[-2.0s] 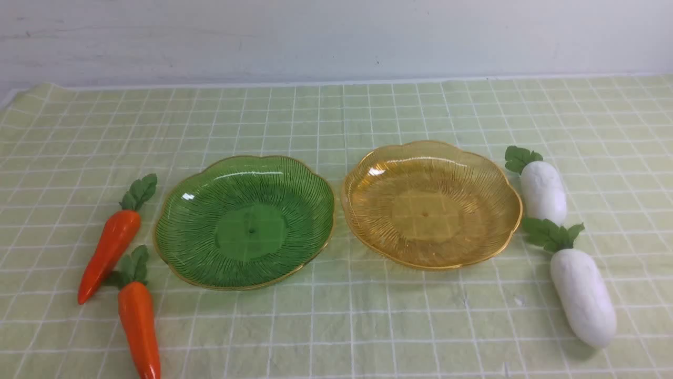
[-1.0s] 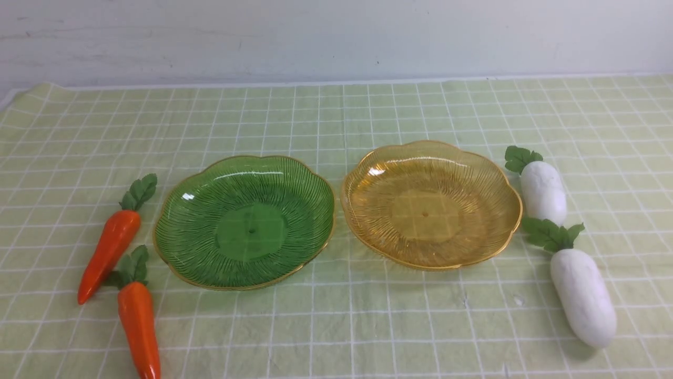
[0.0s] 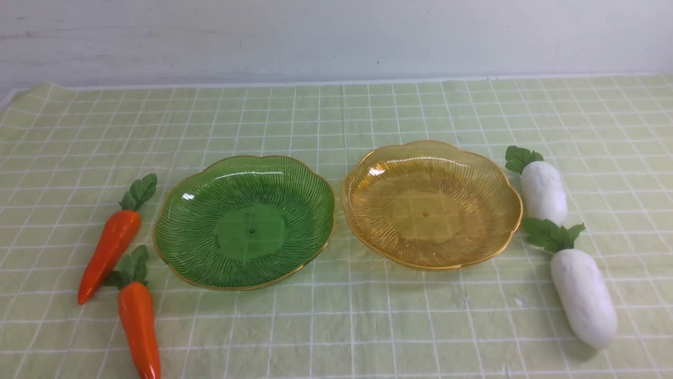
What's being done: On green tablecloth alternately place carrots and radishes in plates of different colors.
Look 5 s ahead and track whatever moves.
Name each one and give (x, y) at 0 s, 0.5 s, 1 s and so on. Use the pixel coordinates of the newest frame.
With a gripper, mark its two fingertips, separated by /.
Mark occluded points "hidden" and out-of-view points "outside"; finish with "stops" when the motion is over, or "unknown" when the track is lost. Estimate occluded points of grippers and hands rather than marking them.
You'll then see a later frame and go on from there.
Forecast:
white radish: (577, 286) (577, 286) (577, 286) (577, 286) (579, 285) (589, 276) (523, 213) (450, 184) (440, 204) stops
white radish: (539, 191) (539, 191) (539, 191) (539, 191) (539, 191) (539, 191) (539, 191) (539, 191) (539, 191) (540, 188) (530, 173)
robot's left gripper: outside (84, 366)/(84, 366) (82, 333)/(82, 333) outside outside outside outside outside outside outside outside
robot's right gripper: outside outside outside (622, 283)/(638, 284) (563, 279)/(613, 277) (563, 305)/(602, 304) (524, 210)/(559, 214) (436, 196)/(467, 196) (479, 161)/(523, 163) (520, 182)/(561, 185) (522, 170)/(551, 171)

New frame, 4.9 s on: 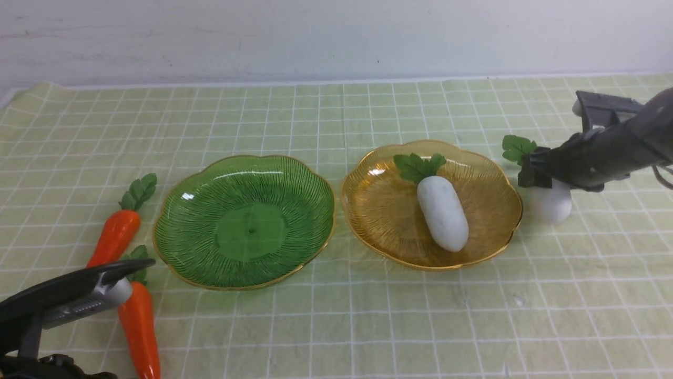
white radish: (439, 205) (436, 205) (428, 204) stops
white radish: (542, 180) (488, 161) (463, 188) stops
orange carrot: (137, 315) (137, 315) (137, 315) (137, 315) (138, 314) (139, 313) (148, 293) (223, 245) (263, 219) stops
robot's left gripper: outside outside outside (47, 341)/(82, 333) (85, 332)/(121, 323) (131, 341)/(162, 329) (113, 315)/(135, 308) (200, 204)/(220, 202) (171, 149)/(223, 155) (100, 209)/(146, 210) (97, 227)/(138, 231)
robot's right gripper: (523, 184)/(551, 187) (452, 173)/(476, 170) (441, 176)/(479, 172) (511, 96)/(535, 107) (615, 126)/(616, 126) (632, 259)/(632, 259) (620, 259)/(620, 259) (615, 250)/(616, 250) stops

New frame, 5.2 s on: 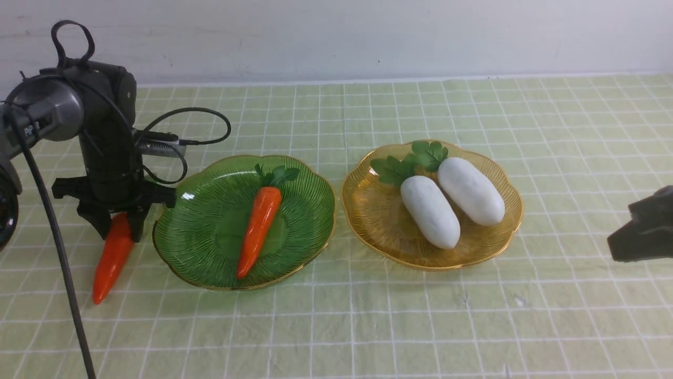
orange carrot: (119, 240) (171, 220) (211, 212) (232, 223) stops
robot's left gripper: (111, 234)/(134, 236) (154, 191)/(178, 188) (202, 199)/(234, 202) (196, 205)/(230, 209) (208, 207)/(217, 208) (212, 210)/(212, 210) (204, 173)/(204, 173) (180, 89)/(180, 89) (95, 92)/(95, 92) (20, 371)/(20, 371) outside
robot's right gripper: (617, 248)/(617, 248) (615, 245)/(615, 245) (619, 252)/(619, 252) outside outside outside outside outside outside outside outside

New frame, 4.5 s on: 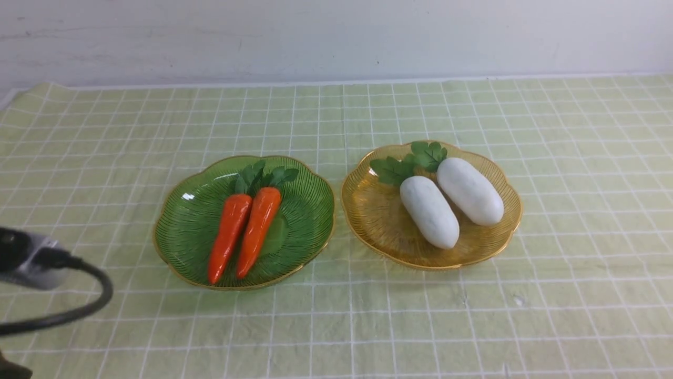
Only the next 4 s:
robot's left gripper: (20, 371)/(20, 371) outside outside outside (18, 332)/(18, 332) outside stops

